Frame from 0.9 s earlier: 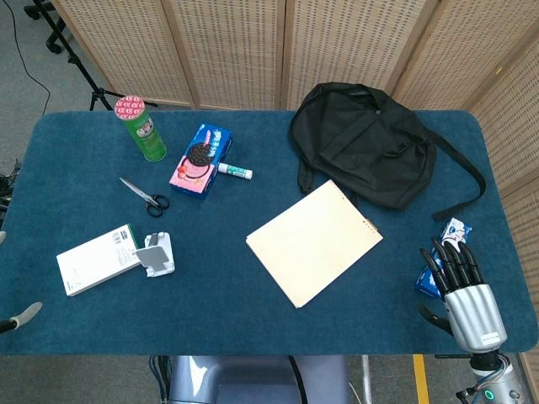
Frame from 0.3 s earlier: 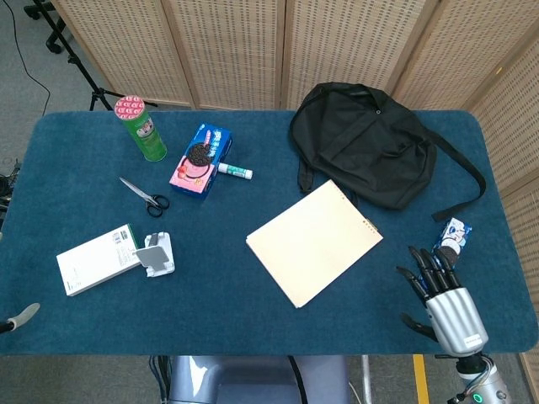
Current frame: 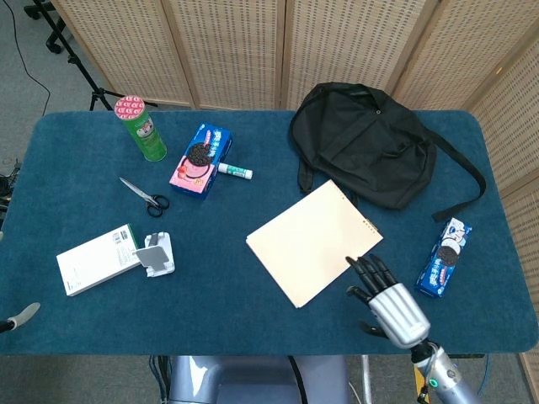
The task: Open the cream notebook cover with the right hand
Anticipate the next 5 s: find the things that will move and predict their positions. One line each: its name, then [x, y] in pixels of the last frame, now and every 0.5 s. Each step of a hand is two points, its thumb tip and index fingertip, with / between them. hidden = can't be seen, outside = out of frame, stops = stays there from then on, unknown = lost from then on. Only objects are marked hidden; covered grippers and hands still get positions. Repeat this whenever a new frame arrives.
cream spiral notebook: [314, 243] [314, 243] [314, 243] [314, 243] [314, 242] [313, 241] [312, 239] [312, 238] [312, 238] [323, 221] [355, 211]
right robot hand: [360, 324]/[348, 292] [323, 318]/[310, 295] [310, 314]/[299, 294] [306, 311]/[296, 292] [302, 306]/[294, 291] [296, 300]/[292, 291] [294, 293]/[291, 285] [298, 272]/[296, 264] [329, 231]/[330, 222] [387, 199]/[391, 185] [455, 186]/[460, 174]
left robot hand: [39, 305]/[2, 233] [39, 304]/[2, 233] [39, 304]/[4, 232] [39, 303]/[3, 232] [38, 303]/[2, 231] [39, 303]/[3, 231] [39, 303]/[3, 231] [39, 304]/[4, 232] [40, 304]/[5, 232] [44, 303]/[11, 232] [50, 302]/[19, 231]

